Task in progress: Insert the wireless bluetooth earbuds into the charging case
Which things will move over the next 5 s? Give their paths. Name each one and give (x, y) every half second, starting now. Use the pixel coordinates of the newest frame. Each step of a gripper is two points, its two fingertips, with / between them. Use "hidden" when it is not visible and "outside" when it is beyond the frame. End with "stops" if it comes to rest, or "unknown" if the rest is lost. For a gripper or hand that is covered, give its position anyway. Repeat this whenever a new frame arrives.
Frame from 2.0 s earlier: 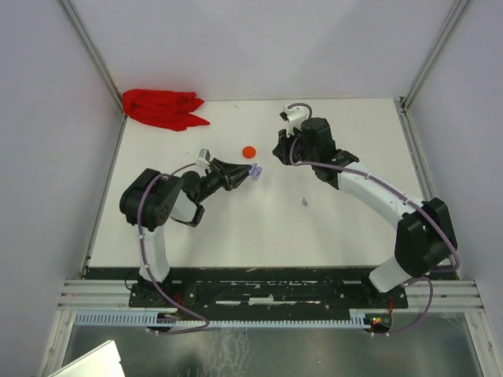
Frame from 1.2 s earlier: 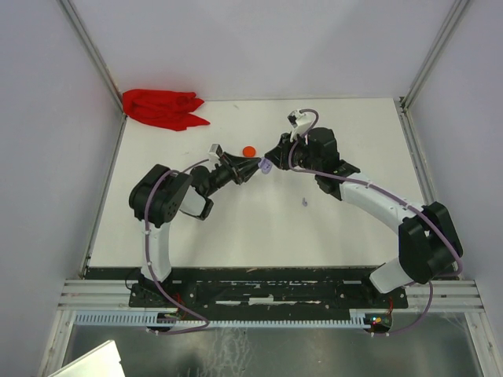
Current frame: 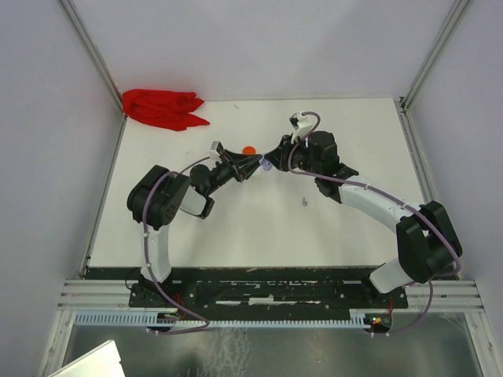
purple charging case: (266, 164) (266, 162) (266, 161) (263, 160) (256, 160) (255, 160) (252, 160) (248, 161) stops
purple earbud: (304, 202) (304, 202) (304, 202) (304, 202) (304, 202) hidden hidden hidden hidden hidden (288, 205)
robot's left gripper: (263, 159)/(262, 156) (263, 158)/(262, 155) (263, 157)/(262, 154) (261, 156)/(260, 153) (252, 157)/(250, 154) (251, 158)/(250, 155) (246, 157)/(245, 154) (244, 158)/(243, 155) stops
robot's right gripper: (266, 155)/(268, 154) (267, 155)/(269, 154) (267, 154)/(272, 153) (280, 151)/(293, 148) (308, 190)/(325, 189) (313, 205)/(331, 203) (308, 204)/(325, 202) (299, 201)/(316, 198) (294, 205)/(311, 201) (289, 203)/(305, 199) (284, 201)/(296, 197)

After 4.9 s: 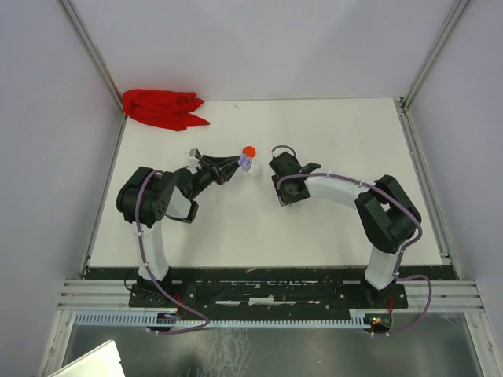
purple charging case: (245, 163) (245, 163) (244, 162) (245, 162) (250, 166) (260, 168) (263, 166) (264, 165) (264, 163) stops
purple earbud: (288, 205) (288, 205) (288, 205) (288, 205) hidden hidden hidden hidden hidden (265, 161) (265, 162)
robot's left gripper: (241, 160)/(239, 157) (241, 160)/(239, 157) (241, 160)/(239, 157) (240, 160)/(239, 156) (247, 164)/(245, 161) (255, 166)/(254, 163) (260, 165)/(258, 162) (262, 162)/(260, 158) stops
robot's right gripper: (285, 202)/(298, 198) (283, 202)/(292, 198) (286, 201)/(292, 199) (287, 200)/(288, 200) (281, 168)/(281, 168) (277, 155)/(277, 155) (266, 149)/(266, 149) (263, 155)/(263, 155) (265, 158)/(265, 158) stops

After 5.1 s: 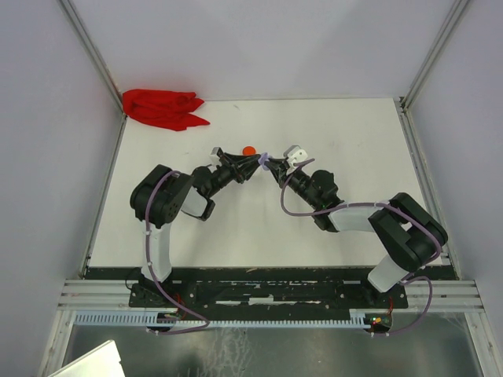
purple charging case: (265, 161) (265, 163) (266, 163) (264, 161) (261, 163) hidden hidden hidden (241, 159) (237, 164) (233, 167)
robot's left gripper: (262, 159)/(260, 155) (262, 159)/(260, 156) (262, 161)/(261, 158) (260, 159)/(259, 156) (260, 163)/(258, 160) (259, 165)/(257, 161) (258, 166)/(256, 163) (238, 163)/(237, 160) (235, 159)/(236, 156) (230, 164)/(231, 161) (225, 168)/(230, 161)
robot's right gripper: (265, 161)/(267, 159) (267, 157)/(278, 149) (284, 155)/(305, 148) (273, 180)/(295, 167) (262, 177)/(284, 163) (265, 171)/(287, 158) (271, 166)/(295, 154) (287, 165)/(313, 158) (287, 168)/(313, 160) (293, 163)/(320, 157) (296, 166)/(323, 161)

